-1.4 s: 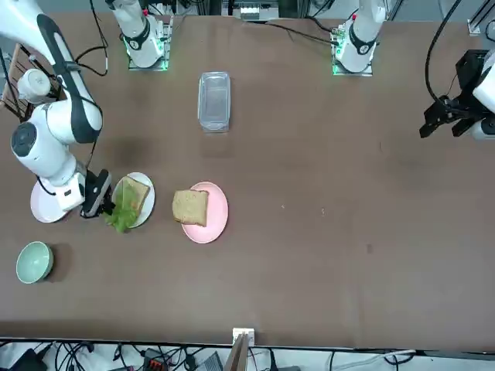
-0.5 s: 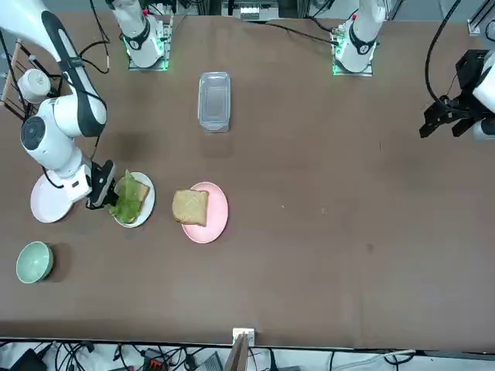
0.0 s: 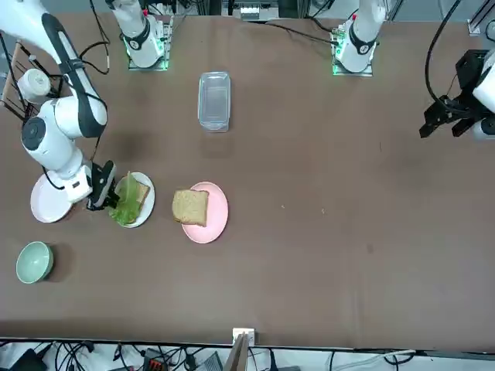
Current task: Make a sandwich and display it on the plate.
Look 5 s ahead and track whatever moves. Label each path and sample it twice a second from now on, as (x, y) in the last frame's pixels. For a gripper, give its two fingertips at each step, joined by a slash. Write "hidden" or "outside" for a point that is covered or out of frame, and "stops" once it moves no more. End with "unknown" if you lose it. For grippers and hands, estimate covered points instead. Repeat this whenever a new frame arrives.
left gripper: (119, 199)/(116, 206) (117, 194)/(110, 209) (115, 190)/(105, 212) (119, 187)/(106, 213) (150, 191)/(134, 212) (172, 198)/(158, 213) (179, 202)/(169, 214) (180, 204)/(174, 211) (183, 206)/(178, 209) (185, 206)/(181, 209) (186, 206)/(183, 209)

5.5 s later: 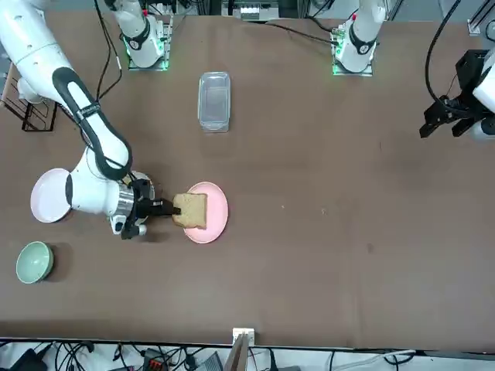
bread slice: (189, 210) (179, 199) (159, 190) (140, 186) (131, 188) (123, 189) (120, 190) (122, 189) (124, 188) (125, 189) (121, 195)
left gripper: (181, 210)/(179, 213) (171, 198)/(169, 201) (149, 189)/(148, 191) (129, 186)/(127, 189) (120, 188)/(119, 191) (112, 191)/(110, 193) (109, 191)/(108, 194) (113, 191)/(111, 194) (115, 191)/(113, 196) (116, 189)/(113, 202) (112, 186)/(108, 213)

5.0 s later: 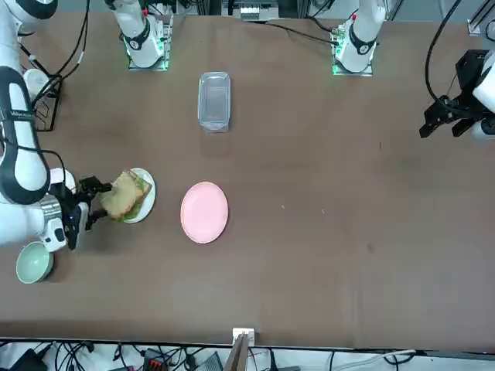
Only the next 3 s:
left gripper: (112, 186)/(108, 213) (111, 187)/(106, 214) (108, 192)/(101, 217) (80, 194)/(62, 214) (54, 190)/(27, 202) (39, 177)/(7, 181) (43, 156)/(10, 157)

